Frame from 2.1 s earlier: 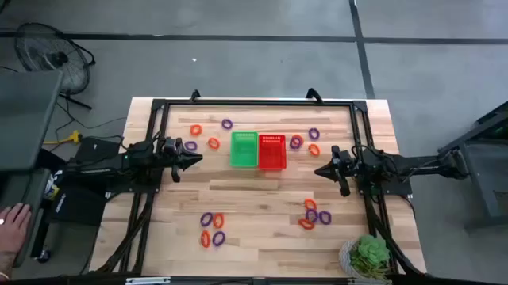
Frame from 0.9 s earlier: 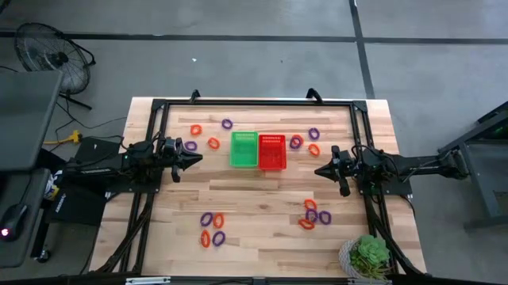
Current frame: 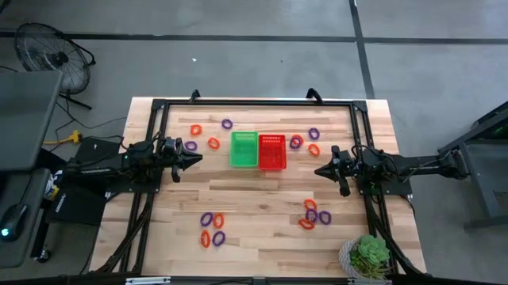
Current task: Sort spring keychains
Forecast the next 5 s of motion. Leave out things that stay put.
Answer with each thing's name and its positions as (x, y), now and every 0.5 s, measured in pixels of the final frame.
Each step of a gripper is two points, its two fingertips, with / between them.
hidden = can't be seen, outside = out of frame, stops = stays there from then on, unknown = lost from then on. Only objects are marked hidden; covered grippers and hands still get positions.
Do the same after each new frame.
robot's left gripper: (202, 156)/(202, 157) (202, 156)/(202, 157) (199, 144)/(199, 146) (189, 114)/(196, 120) (180, 102)/(190, 108) (175, 108)/(184, 109) (185, 121)/(193, 123) (186, 122)/(195, 125) (187, 124)/(196, 126) stops

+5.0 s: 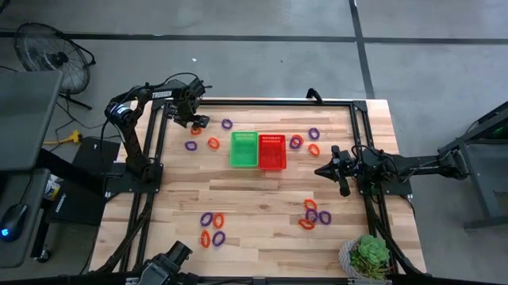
orange spring keychain: (196, 130) (196, 130) (194, 130) (194, 130) (194, 130) (195, 129) (202, 127) (215, 128) (234, 135) (243, 146) (245, 151)
robot's left gripper: (187, 127)/(196, 130) (189, 128)/(195, 130) (191, 129)/(194, 130) (192, 129)/(193, 130) (192, 129)/(193, 130) (192, 129)/(193, 130) (198, 124)/(199, 124) (214, 125)/(215, 125) (236, 131)/(236, 132) (240, 133)/(241, 134) (238, 133)/(241, 137)

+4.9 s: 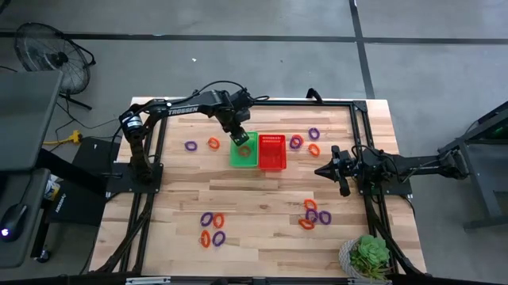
orange spring keychain: (214, 143) (214, 143) (214, 143) (214, 143) (215, 143) (216, 143) (217, 143) (224, 136) (238, 136) (243, 145) (247, 152)
robot's left gripper: (238, 133)/(241, 137) (227, 132)/(231, 136) (210, 136)/(215, 140) (210, 137)/(215, 141) (211, 137)/(216, 141) (213, 139)/(215, 140) (214, 140)/(214, 140) (222, 129)/(222, 130) (237, 129)/(237, 130) (243, 138)/(243, 139) (242, 140)/(244, 142)

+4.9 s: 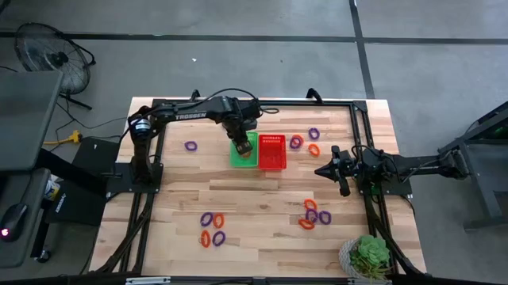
robot's left gripper: (242, 141)/(242, 142) (240, 136)/(242, 141) (231, 125)/(235, 129) (222, 116)/(227, 119) (220, 119)/(225, 122) (221, 118)/(226, 120) (223, 123)/(227, 125) (223, 121)/(227, 123) (222, 116)/(226, 118) (221, 121)/(225, 124) (223, 123)/(223, 123)

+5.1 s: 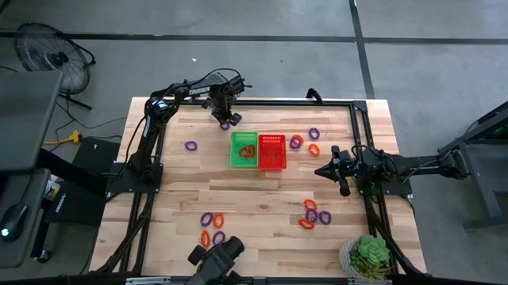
purple spring keychain: (225, 125) (228, 122) (234, 123) (252, 139) (265, 155) (269, 155) stops
robot's left gripper: (223, 123)/(223, 123) (225, 120)/(226, 121) (233, 118)/(234, 118) (252, 135)/(253, 135) (268, 142)/(268, 142) (269, 140)/(270, 141) (268, 138)/(270, 145) (250, 127)/(253, 133) (212, 131)/(217, 136) (184, 142)/(191, 144) (185, 145)/(192, 145)

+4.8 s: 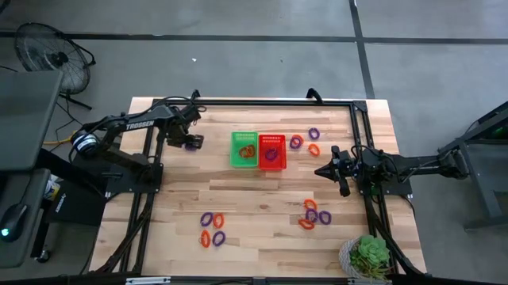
purple spring keychain: (190, 146) (190, 146) (190, 146) (192, 146) (193, 147) (199, 143) (214, 129) (235, 120) (257, 127) (271, 149) (271, 155)
robot's left gripper: (183, 146)/(189, 147) (185, 145)/(192, 144) (184, 146)/(192, 146) (186, 148)/(191, 147) (189, 148)/(190, 148) (196, 139)/(197, 139) (211, 126)/(212, 126) (232, 108)/(232, 108) (256, 120)/(257, 120) (269, 144)/(270, 144) (267, 144)/(271, 149)

